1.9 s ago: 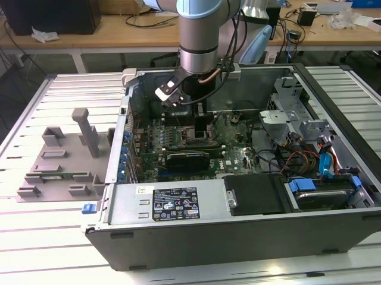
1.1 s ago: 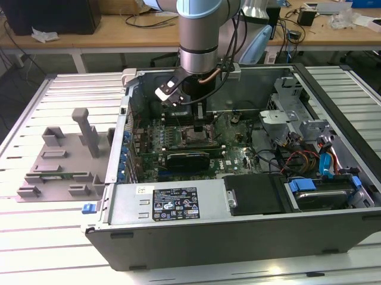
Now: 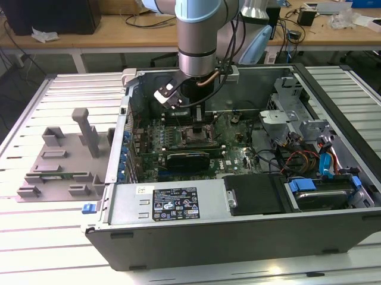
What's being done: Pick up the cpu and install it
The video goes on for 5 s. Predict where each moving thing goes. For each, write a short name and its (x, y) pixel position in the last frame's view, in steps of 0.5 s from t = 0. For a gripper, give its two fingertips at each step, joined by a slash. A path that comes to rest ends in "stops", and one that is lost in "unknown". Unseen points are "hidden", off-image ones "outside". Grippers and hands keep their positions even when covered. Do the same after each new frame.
gripper: (197, 132)/(197, 132) (197, 134)/(197, 134) (197, 135)/(197, 135) (197, 135)/(197, 135) (197, 131)/(197, 131) (197, 125)/(197, 124) (197, 120)/(197, 120) (197, 120)/(197, 120) (197, 120)/(197, 120) (197, 119)/(197, 119) (198, 117)/(198, 117)

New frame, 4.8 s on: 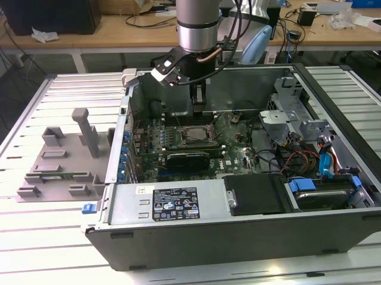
gripper: (197, 118)/(197, 118) (198, 117)/(198, 117) (199, 117)/(199, 117) (203, 117)/(203, 117) (206, 117)/(206, 117) (209, 117)/(209, 117) (213, 117)/(213, 117) (216, 114)/(216, 114) (224, 114)/(224, 114) (234, 114)/(234, 114) (236, 114)/(236, 114)

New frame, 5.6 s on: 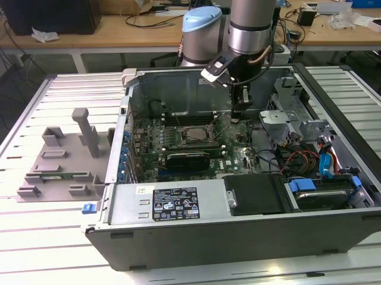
metal CPU socket retention plate: (220, 126) (220, 126) (218, 125) (214, 124) (209, 125) (206, 127) (203, 129) (200, 132) (197, 134) stops
gripper: (235, 119)/(235, 118) (234, 121)/(234, 121) (232, 121)/(232, 121) (223, 121)/(223, 121) (215, 121)/(215, 121) (209, 121)/(209, 121) (208, 124)/(208, 124) (203, 129)/(203, 128) (201, 131)/(201, 131) (199, 133)/(199, 133) (196, 135)/(196, 135)

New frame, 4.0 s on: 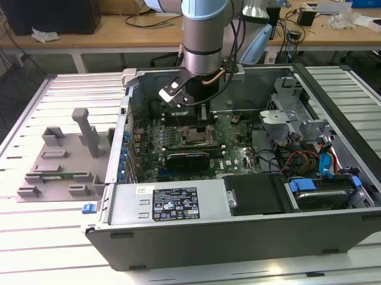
gripper: (201, 131)/(201, 131) (199, 133)/(199, 133) (196, 135)/(196, 135) (195, 138)/(194, 137) (194, 138)/(194, 138) (194, 139)/(194, 139) (194, 138)/(194, 138) (194, 138)/(194, 137) (196, 137)/(196, 137) stops

